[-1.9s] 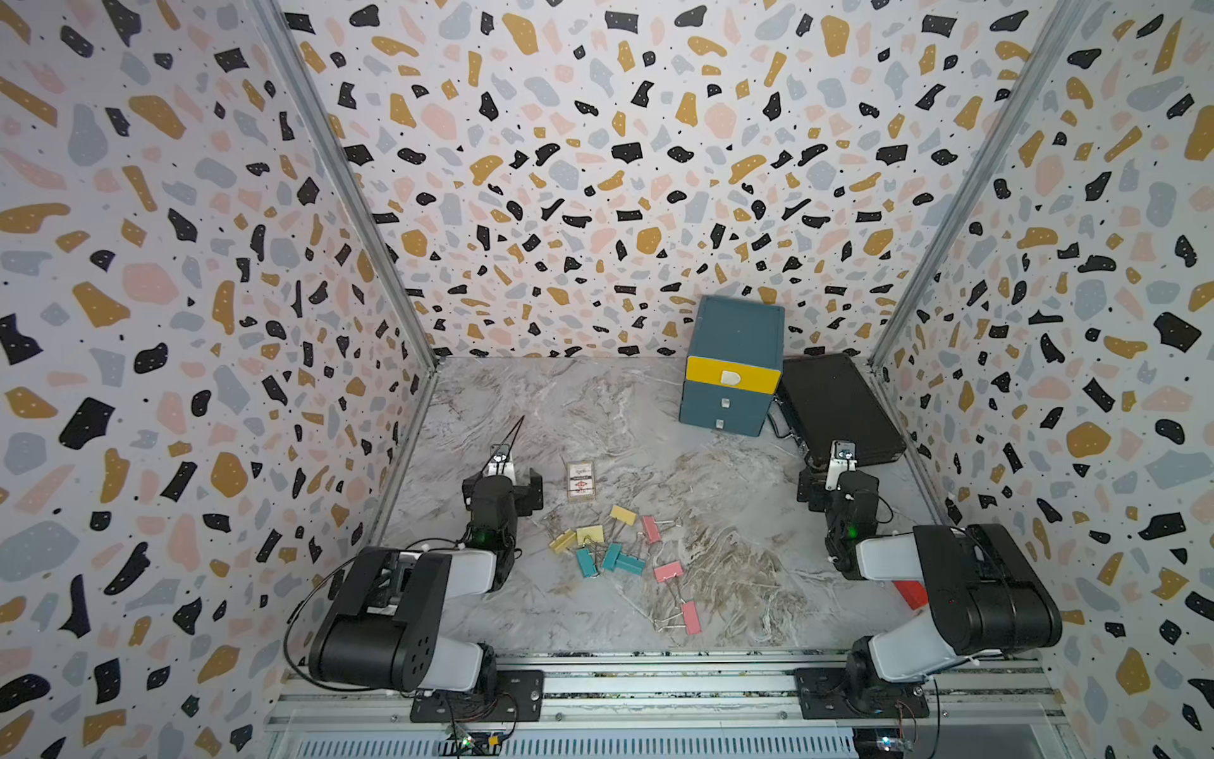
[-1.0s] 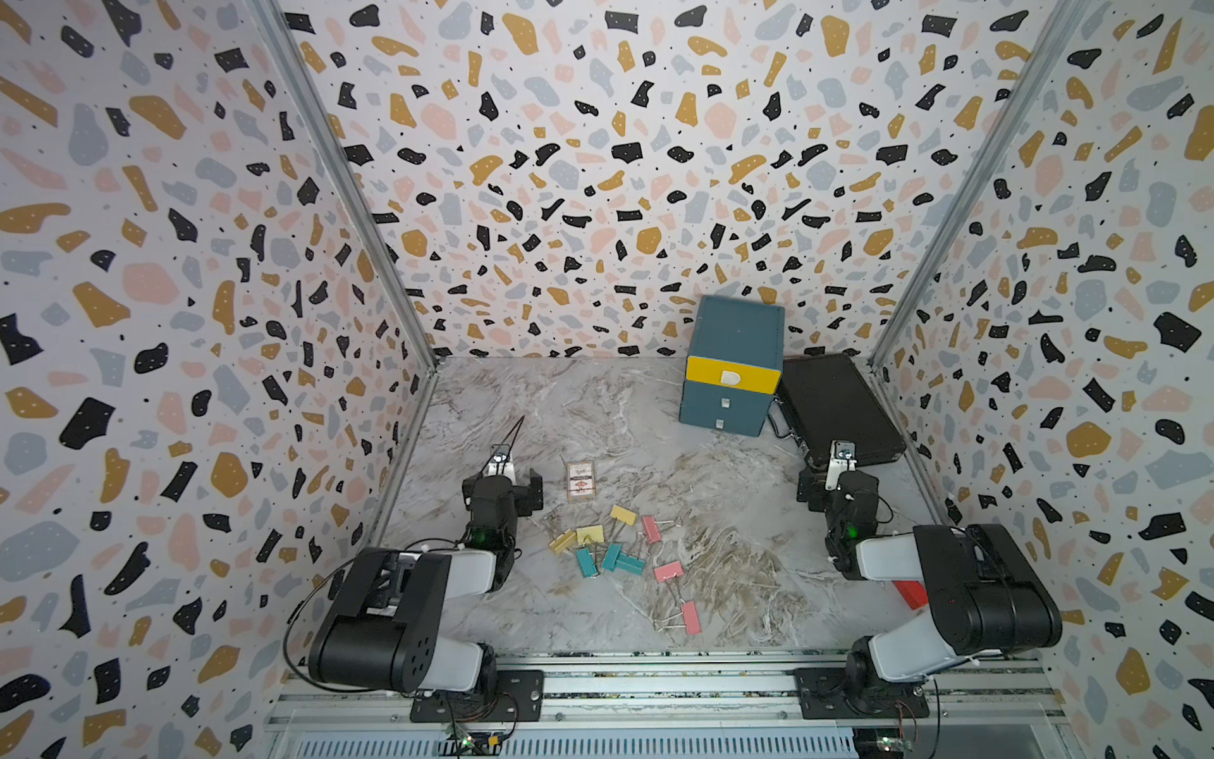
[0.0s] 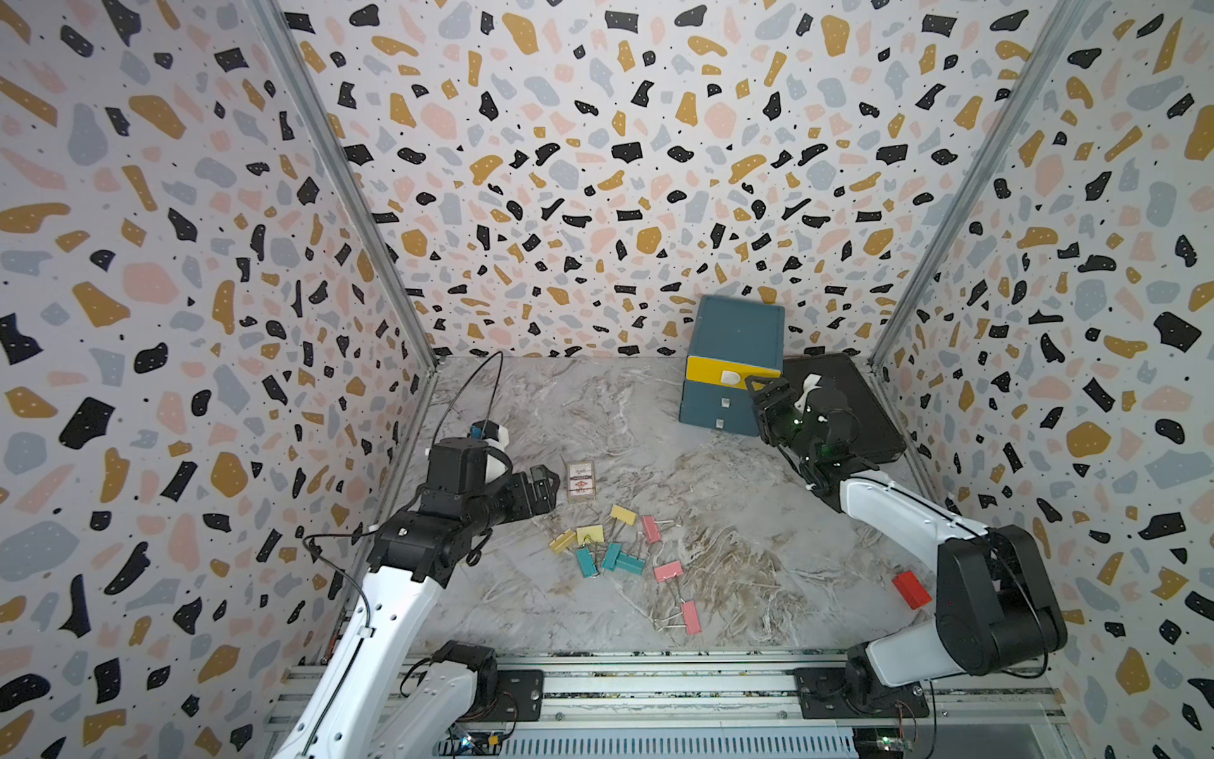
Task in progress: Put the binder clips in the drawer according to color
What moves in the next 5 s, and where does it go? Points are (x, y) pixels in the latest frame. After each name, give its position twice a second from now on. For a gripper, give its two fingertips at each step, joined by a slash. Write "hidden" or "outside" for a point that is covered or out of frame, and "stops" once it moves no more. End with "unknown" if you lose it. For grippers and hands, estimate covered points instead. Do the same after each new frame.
left gripper: (544, 469)/(560, 484) (543, 493)/(550, 510) (543, 495)/(550, 512) (543, 496)/(550, 513) (543, 497)/(550, 514) (543, 497)/(550, 514) (543, 497)/(550, 514) (543, 497)/(550, 514) (543, 497)/(550, 514) (549, 499)/(554, 521) (559, 520)/(561, 547)
right gripper: (749, 387)/(770, 378) (740, 379)/(755, 372) (730, 374)/(745, 369) (729, 375)/(743, 371) (729, 375)/(741, 373) (728, 379)/(739, 377) (726, 397)/(736, 395) (726, 412)/(737, 410) (726, 419)/(738, 417) (732, 427)/(746, 423) (747, 464)/(759, 450)

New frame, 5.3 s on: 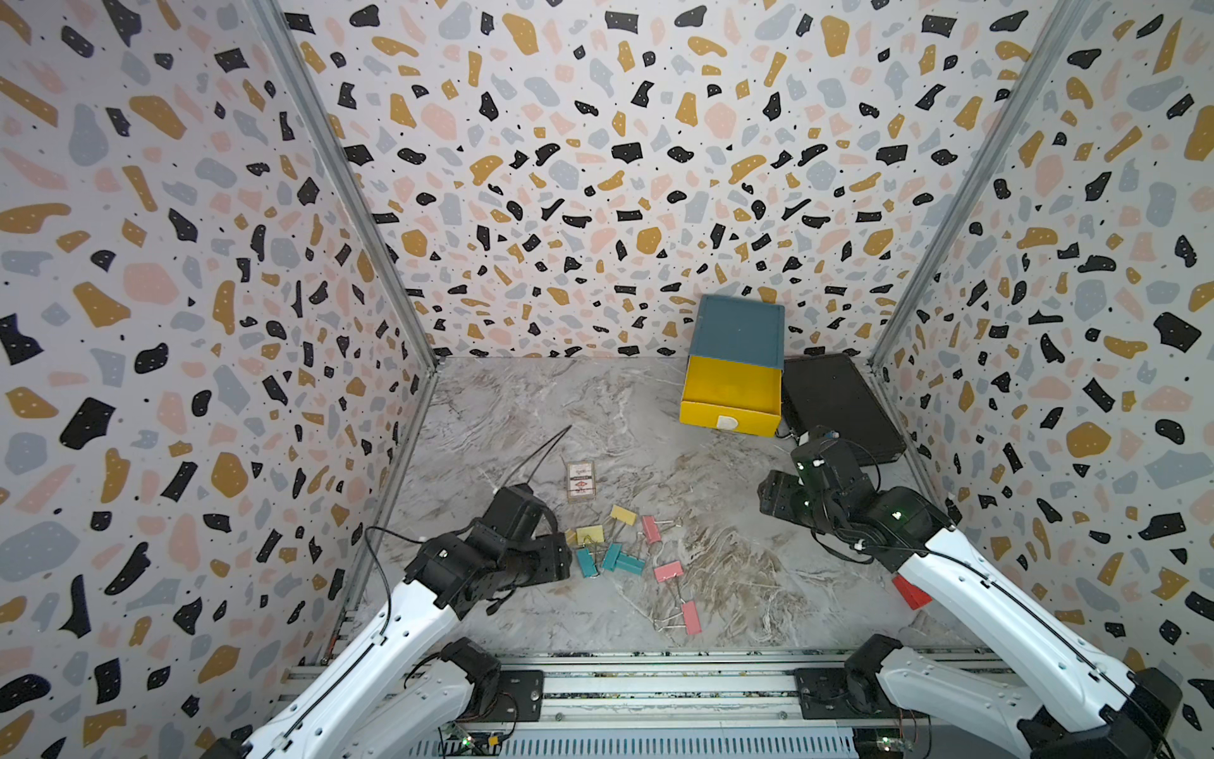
left gripper: (565, 541)/(567, 571) (576, 552)/(558, 578) (580, 536)/(531, 572) (581, 524)/(526, 565) (583, 520)/(535, 560) (582, 531)/(550, 560) (583, 524)/(563, 543) (642, 471)/(626, 487) (702, 417)/(689, 430) (721, 406)/(705, 416) (679, 457)/(652, 466)
right gripper: (761, 497)/(768, 474) (767, 523)/(774, 501) (768, 533)/(776, 510) (769, 535)/(778, 513) (771, 538)/(780, 517) (772, 541)/(780, 520) (772, 541)/(780, 520) (774, 542)/(782, 522) (775, 542)/(784, 523) (773, 541)/(784, 523) (766, 538)/(780, 521)

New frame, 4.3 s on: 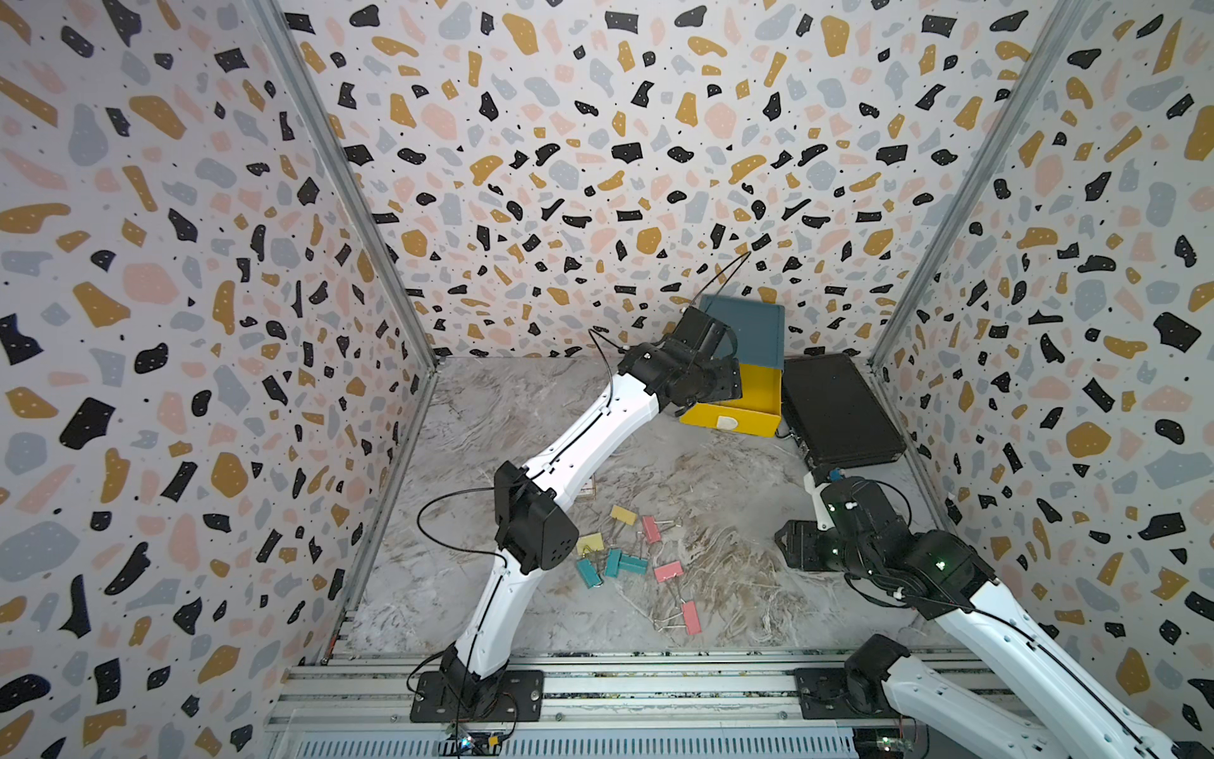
left gripper: (738, 385)/(726, 397) (696, 436)/(673, 446) (653, 488)/(620, 495) (611, 539)/(567, 545) (607, 533)/(571, 539) (603, 527)/(575, 534) (610, 511)/(589, 518) (661, 455)/(640, 464) (713, 400)/(692, 409) (728, 386)/(705, 394) (688, 434)/(662, 440)
right gripper: (776, 543)/(785, 524) (769, 540)/(782, 522) (762, 536)/(778, 520) (755, 533)/(774, 518) (755, 533)/(773, 518) (755, 533)/(773, 518) (758, 531)/(775, 517) (771, 523)/(791, 509) (785, 514)/(808, 502) (788, 511)/(813, 500) (777, 518)/(802, 507)

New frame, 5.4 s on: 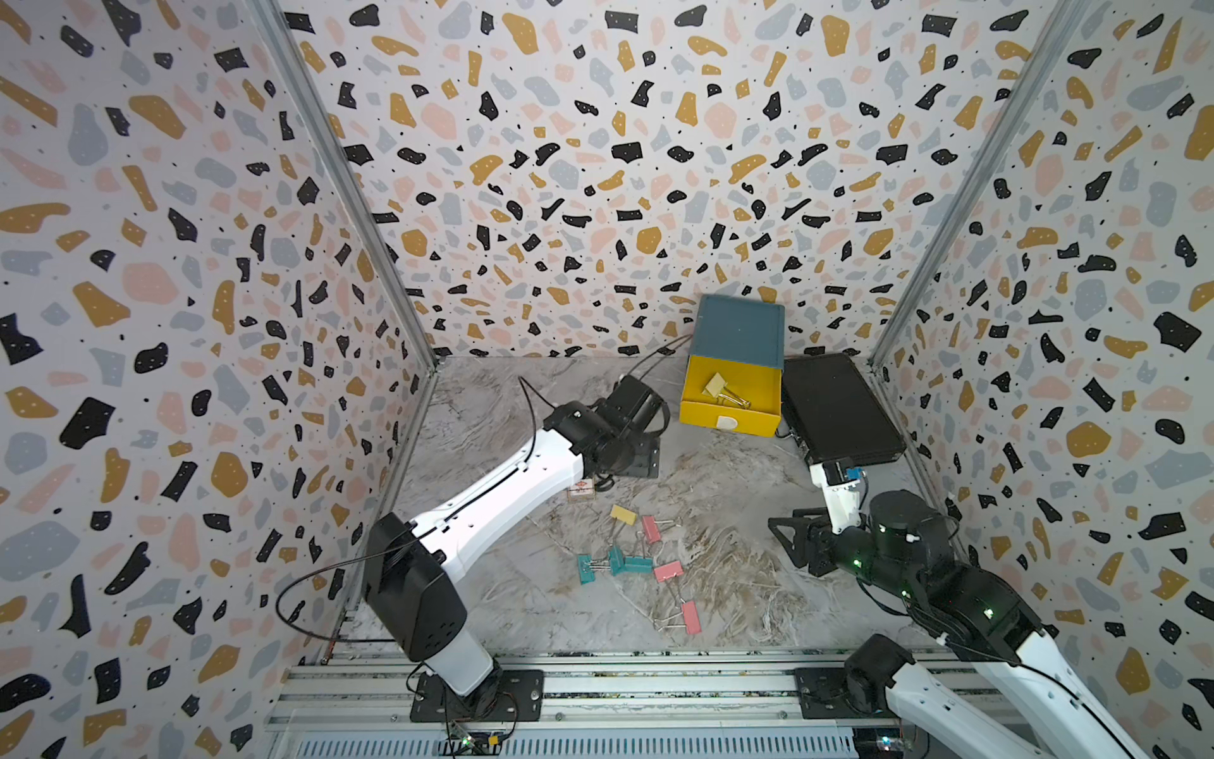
yellow binder clip: (622, 516) hidden hidden hidden hidden hidden hidden hidden (742, 400) stops
left gripper: (656, 472)/(628, 476) (647, 512)/(613, 507) (638, 526)/(609, 518) (634, 526)/(612, 517) (640, 495)/(623, 495) (676, 409)/(665, 422) (736, 371)/(726, 382) (752, 380)/(737, 391) (737, 377)/(719, 392) (656, 394)/(650, 417) (615, 456)/(607, 480)
right gripper: (768, 524)/(793, 512) (760, 535)/(782, 522) (757, 539)/(778, 526) (757, 539)/(778, 526) (762, 537)/(783, 522) (777, 517)/(801, 505) (792, 501)/(818, 491) (788, 505)/(811, 496) (751, 485)/(766, 477) (739, 454)/(753, 445) (727, 428)/(741, 421)

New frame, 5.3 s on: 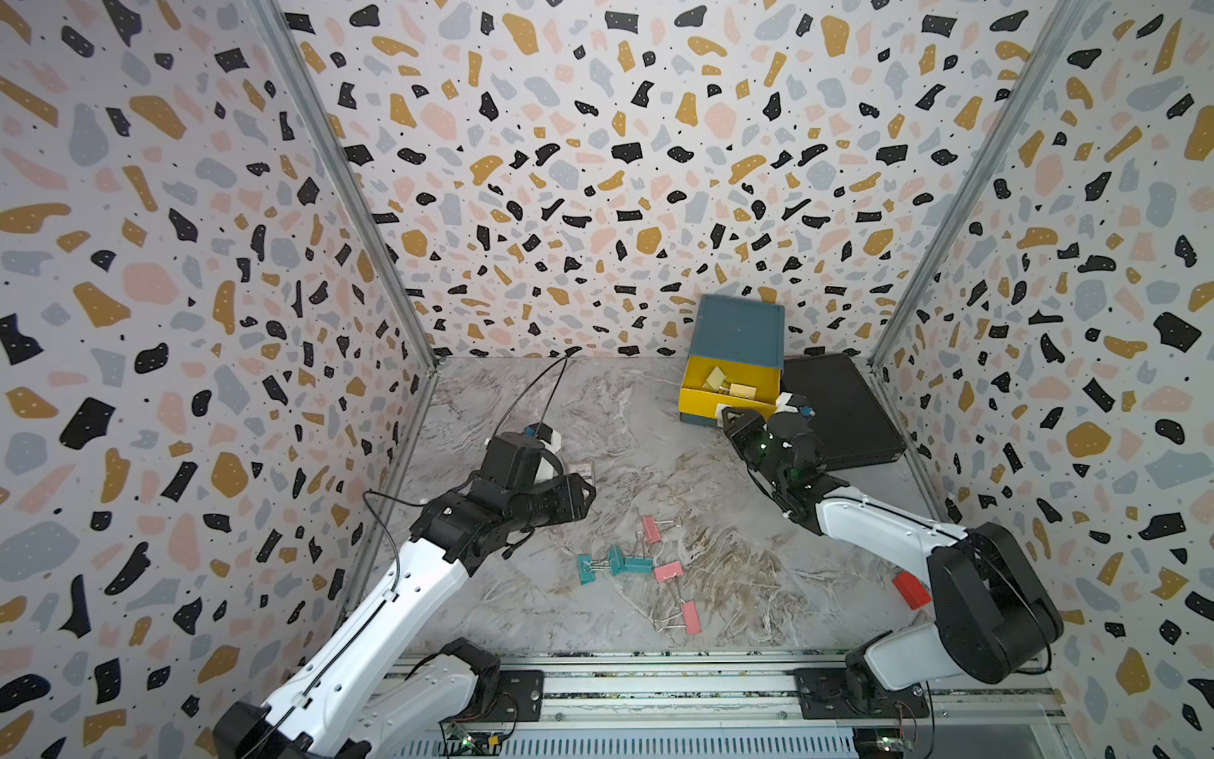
left gripper: (594, 490)/(584, 514) (581, 502)/(568, 532) (575, 515)/(562, 545) (574, 526)/(559, 556) (574, 535)/(558, 565) stops
right gripper: (721, 414)/(734, 408) (724, 400)/(737, 393) (729, 402)/(742, 394) (734, 409)/(748, 401) (735, 411)/(748, 403) (727, 404)/(740, 397) (725, 402)/(735, 398) (726, 413)/(735, 410) (727, 434)/(737, 432) (727, 450)/(737, 448) (724, 454)/(734, 452)

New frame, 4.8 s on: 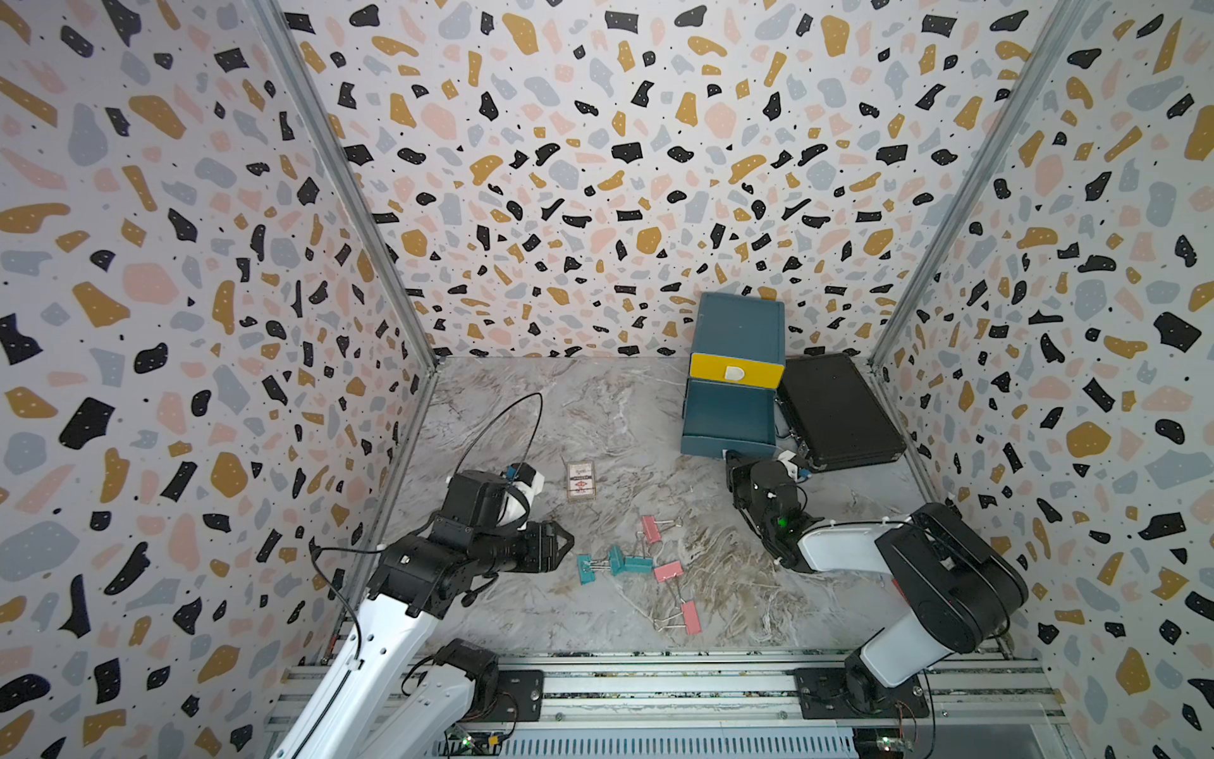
left gripper: (575, 539)/(556, 569) (575, 539)/(556, 569) (575, 535)/(561, 562) (588, 552)/(580, 576) (632, 545)/(615, 571) (622, 577)/(592, 596) (632, 583)/(605, 594) (632, 573)/(605, 583) (634, 569)/(607, 577) stops
right gripper: (725, 455)/(734, 454) (723, 452)/(734, 448) (721, 446)/(740, 438) (725, 485)/(745, 475) (736, 509)/(757, 497) (736, 509)/(757, 497) (738, 522)/(757, 505) (736, 533)/(753, 516) stops

